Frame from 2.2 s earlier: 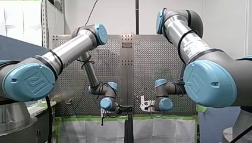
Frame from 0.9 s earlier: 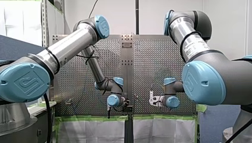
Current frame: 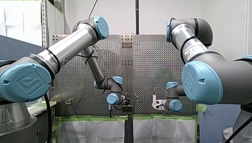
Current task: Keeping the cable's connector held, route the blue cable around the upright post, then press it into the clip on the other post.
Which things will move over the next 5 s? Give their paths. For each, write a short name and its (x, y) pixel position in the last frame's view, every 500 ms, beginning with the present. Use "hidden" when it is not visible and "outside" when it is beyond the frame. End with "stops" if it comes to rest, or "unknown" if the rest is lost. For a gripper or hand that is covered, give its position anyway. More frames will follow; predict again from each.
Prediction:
robot's left gripper: (129, 101) (129, 100) (130, 97) (131, 101) (131, 95) (130, 95) (129, 94) (126, 95) (125, 98) (127, 100) (131, 103)
robot's right gripper: (161, 104) (162, 104) (161, 102) (160, 98) (162, 94) stops

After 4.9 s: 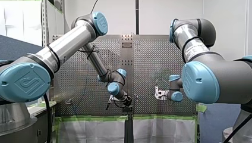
robot's left gripper: (131, 104) (131, 100) (133, 97) (135, 95) (135, 99) (136, 98) (136, 98) (136, 98) (135, 98) (134, 93) (130, 90)

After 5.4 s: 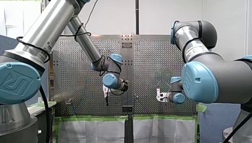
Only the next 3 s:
thin blue cable: (96, 84) (97, 87) (98, 90) (98, 92) stops
robot's left gripper: (127, 87) (121, 82) (116, 80) (113, 80) stops

